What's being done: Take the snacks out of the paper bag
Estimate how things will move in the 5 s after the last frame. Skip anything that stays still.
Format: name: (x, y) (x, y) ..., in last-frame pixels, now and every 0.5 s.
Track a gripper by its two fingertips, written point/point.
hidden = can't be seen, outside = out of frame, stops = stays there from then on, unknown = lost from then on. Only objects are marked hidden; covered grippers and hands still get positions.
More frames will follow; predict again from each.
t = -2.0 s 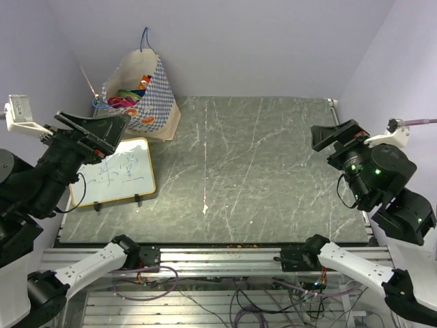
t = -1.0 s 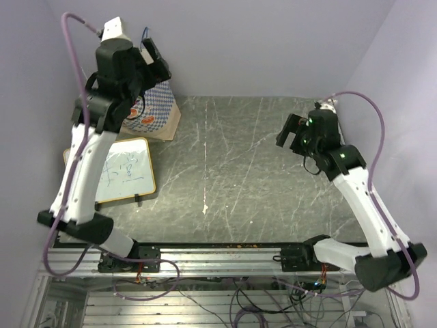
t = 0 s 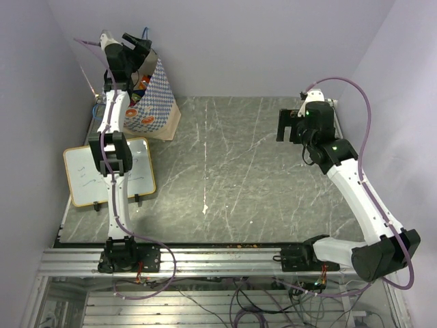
blue checkered paper bag: (142, 100) (142, 100) (142, 100) (143, 101) (159, 98) (216, 108) (238, 115) (238, 115) (238, 115) (237, 115) (236, 120)
red REAL crisps bag: (120, 102) (120, 102) (120, 103) (121, 102) (136, 78) hidden (234, 94) (234, 94) (234, 94) (233, 95) (225, 101)
green and yellow snack packet: (129, 94) hidden hidden hidden hidden hidden (260, 117) (260, 117) (260, 117) (259, 117) (249, 118)
orange Fox's packet: (144, 83) (144, 83) (144, 81) (150, 82) hidden hidden hidden hidden hidden hidden (261, 132)
blue snack bag: (138, 92) hidden hidden hidden hidden hidden hidden hidden hidden hidden (251, 126)
robot's left gripper: (144, 56)/(154, 43) (149, 41)/(157, 32) (156, 43)/(156, 42) (170, 47)/(170, 47) (219, 67)/(219, 67) (265, 94)/(265, 94) (254, 83)/(265, 84) (193, 62)/(208, 55) (208, 71)/(216, 65) (214, 59)/(214, 59) (219, 71)/(219, 71)
robot's right gripper: (279, 129)/(306, 128) (279, 127)/(306, 127) (277, 126)/(304, 125) (275, 125)/(302, 125) (276, 127)/(302, 128) (278, 112)/(305, 116) (275, 94)/(302, 101) (281, 103)/(308, 111) (277, 112)/(304, 119) (275, 112)/(297, 119) (277, 110)/(278, 111)

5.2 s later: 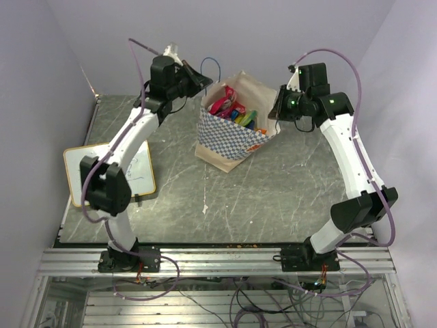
blue checkered paper bag: (236, 121) (215, 151) (196, 175) (193, 178) (193, 178) (193, 173) (191, 159) (198, 156) (203, 159) (204, 160) (206, 162)
red REAL crisps bag: (223, 103) (197, 134) (174, 162) (170, 167) (170, 167) (172, 160) (177, 142) (189, 135) (196, 136) (198, 138) (199, 140)
purple Fox's candy packet: (225, 115) (205, 146) (186, 176) (183, 180) (183, 180) (183, 175) (184, 160) (191, 153) (197, 154) stops
green and yellow snack packet: (246, 119) (223, 145) (209, 167) (207, 171) (207, 171) (207, 168) (207, 159) (214, 158) (218, 161) stops
orange Fox's packet: (261, 132) (241, 157) (229, 175) (227, 178) (227, 178) (226, 176) (220, 171) (222, 176) (226, 181) stops
blue snack bag: (251, 126) (230, 153) (218, 174) (216, 177) (216, 177) (214, 175) (210, 168) (213, 170) (217, 172) stops
robot's left gripper: (214, 82)/(214, 82) (182, 119)/(182, 119) (158, 144)/(166, 138) (118, 149)/(141, 135) (116, 156)/(136, 145) (132, 139)/(132, 139) (164, 101)/(164, 101) (183, 85)/(183, 85) (184, 86)/(184, 86) (186, 88)/(186, 88) (190, 93)/(190, 93)
robot's right gripper: (268, 116)/(269, 117) (242, 139)/(243, 139) (239, 143)/(239, 142) (238, 142)/(239, 142) (236, 142)/(237, 142) (237, 140)/(238, 140) (234, 141)/(235, 140) (232, 154)/(233, 153) (239, 130)/(261, 115) (211, 155)/(214, 132) (203, 153)/(202, 133)

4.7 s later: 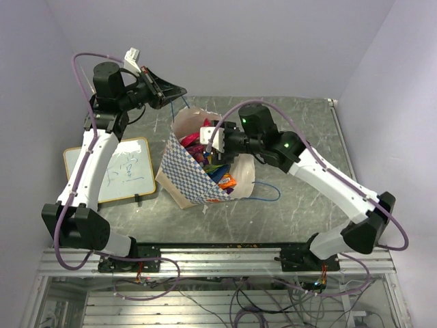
red REAL crisps bag: (197, 139) (200, 141) (202, 143) (202, 142) (200, 140) (211, 130) (236, 118) (263, 103) (276, 99) (266, 114) (279, 146)
robot's left gripper: (186, 91)/(186, 91) (194, 94)/(194, 94) (198, 96)/(198, 96) (197, 96)/(197, 96) (196, 97)/(196, 97) stops
robot's right gripper: (210, 154)/(210, 133) (200, 148)/(199, 130) (196, 142)/(196, 133) (196, 141)/(196, 139) (197, 132)/(197, 130) (215, 105)/(216, 103) (246, 94)/(247, 92) (283, 75)/(285, 74) (293, 83)/(294, 83) (269, 98)/(270, 99) (305, 161)/(305, 162)

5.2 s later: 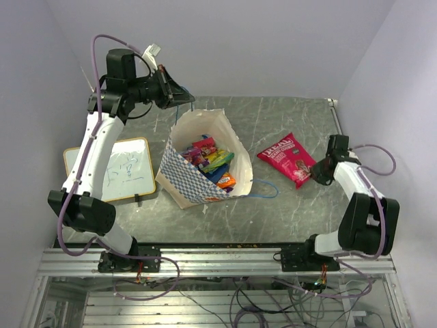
blue checkered paper bag: (204, 160) (205, 162) (207, 165) (209, 169) (212, 178) (214, 184) stops
purple Fox's candy packet: (194, 156) (197, 158) (201, 161) (204, 164) (204, 171) (204, 176) (204, 177) (205, 178) (207, 179) (221, 177) (254, 132)
green and yellow snack packet: (218, 161) (219, 162) (221, 164) (223, 166) (223, 170) stops
orange Fox's packet: (226, 181) (226, 184) (226, 187) (226, 191) (224, 197) stops
blue snack bag: (215, 174) (216, 175) (217, 177) (217, 179) (215, 183) stops
robot's left gripper: (196, 99)/(196, 99) (207, 104)/(207, 104) (211, 106)/(211, 106) (221, 115)/(221, 115) (220, 135)/(220, 135) (222, 134)/(222, 134) (221, 136)/(221, 136) (219, 135)/(219, 135) (216, 139)/(216, 139) (215, 135)/(215, 135) (211, 131)/(211, 131)
robot's right gripper: (312, 174)/(315, 178) (311, 164)/(328, 178) (269, 167)/(289, 176) (233, 195)/(252, 195) (250, 193)/(272, 188) (242, 186)/(253, 162) (217, 197)/(214, 172) (200, 189)/(198, 170) (206, 182)/(206, 180) (226, 178)/(227, 176) (262, 133)/(264, 132)

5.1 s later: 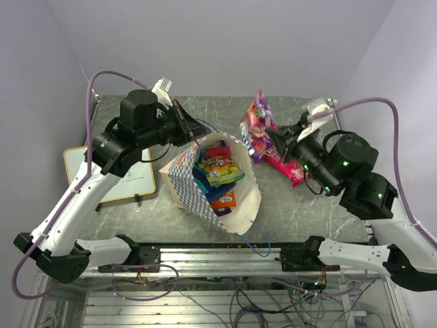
purple Fox's candy packet: (257, 126) (282, 127) (287, 162) (296, 149) (294, 159) (296, 158) (298, 159) (296, 170) stops
robot's left gripper: (211, 131)/(211, 131) (210, 131)/(210, 131) (212, 131)/(212, 131) (213, 131)/(213, 131) (211, 128)/(211, 128) (210, 126)/(210, 126) (211, 126)/(211, 126) (212, 129)/(212, 129) (213, 133)/(213, 133) (211, 139)/(211, 139) (214, 140)/(214, 140)
robot's right gripper: (267, 127)/(268, 126) (287, 117)/(289, 117) (297, 164)/(298, 164) (304, 154)/(305, 154) (300, 171)/(301, 172) (304, 162)/(305, 163) (305, 165)/(308, 167) (309, 159)/(327, 170) (249, 157)/(265, 149) (226, 200)/(226, 180) (222, 198)/(220, 184)

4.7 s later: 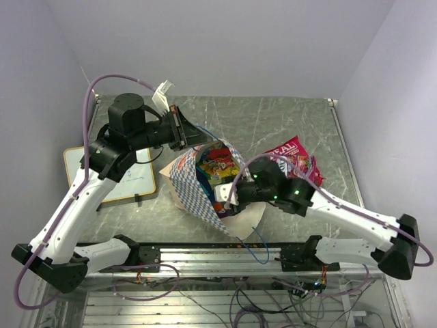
green and yellow snack packet: (222, 174) (222, 174) (222, 174) (220, 173) (220, 174) (242, 155) (275, 120) (273, 123) (280, 139) (286, 154) (287, 160)
robot's left gripper: (212, 139)/(212, 139) (214, 141)/(214, 141) (213, 143)/(213, 143) (210, 143)/(210, 143) (207, 138)/(207, 138) (204, 131)/(204, 131) (204, 131)/(204, 131) (205, 132)/(205, 132) (208, 131)/(208, 131) (212, 133)/(212, 133) (215, 131)/(215, 131)
robot's right gripper: (220, 202)/(218, 186) (220, 191)/(220, 178) (213, 192)/(213, 177) (215, 180)/(215, 179) (217, 174)/(218, 172) (249, 143)/(250, 142) (279, 103)/(280, 103) (284, 106)/(285, 106) (291, 124)/(291, 125) (306, 148)/(307, 149) (309, 163)/(311, 165)

